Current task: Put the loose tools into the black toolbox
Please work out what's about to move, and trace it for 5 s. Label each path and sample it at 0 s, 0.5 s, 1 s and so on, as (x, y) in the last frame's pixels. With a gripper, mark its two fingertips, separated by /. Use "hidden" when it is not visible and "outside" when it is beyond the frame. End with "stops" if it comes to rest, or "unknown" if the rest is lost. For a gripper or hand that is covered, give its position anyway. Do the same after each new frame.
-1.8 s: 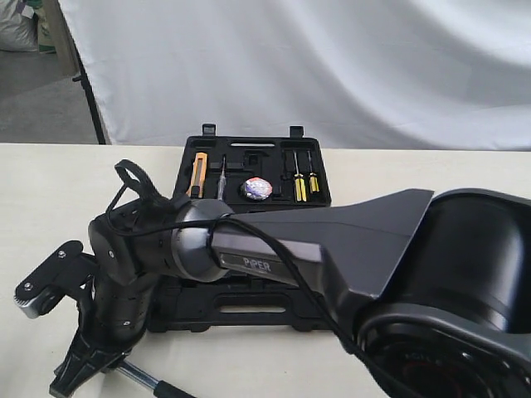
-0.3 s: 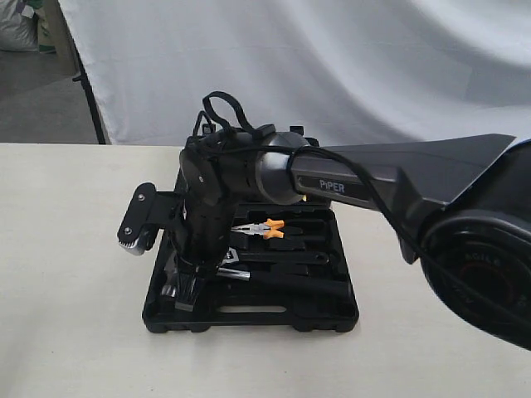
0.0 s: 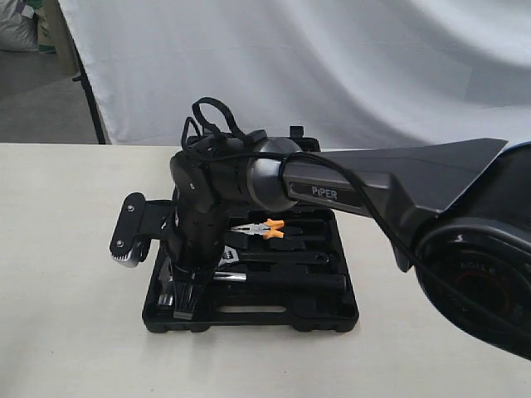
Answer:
claw hammer with black handle: (246, 280) (246, 282) (245, 287) (244, 284) (244, 284) (244, 286) (244, 285) (244, 286) (244, 288) (245, 291) (245, 294)
robot's right gripper: (186, 283)/(189, 268) (184, 291)/(192, 248) (181, 294)/(191, 244) (158, 293)/(176, 241) (163, 278)/(173, 250) (193, 270)/(193, 270) (211, 276)/(211, 276) (208, 279)/(208, 279) (213, 283)/(213, 283) (217, 303)/(217, 303) (208, 273)/(208, 273)

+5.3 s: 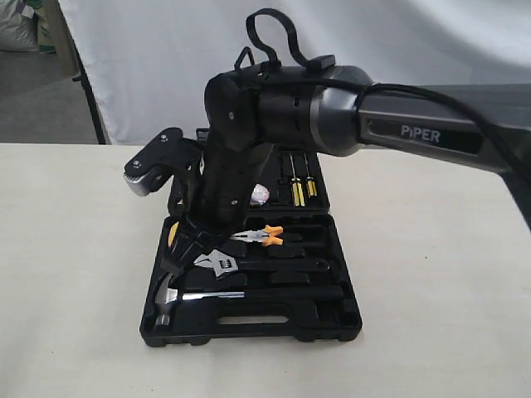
robot's right gripper: (202, 246)/(202, 246) (247, 232)/(247, 232) (289, 251)/(289, 251) (369, 328)/(369, 328) (390, 360)/(390, 360) (396, 378)/(396, 378) (433, 361)/(433, 361) outside outside outside outside

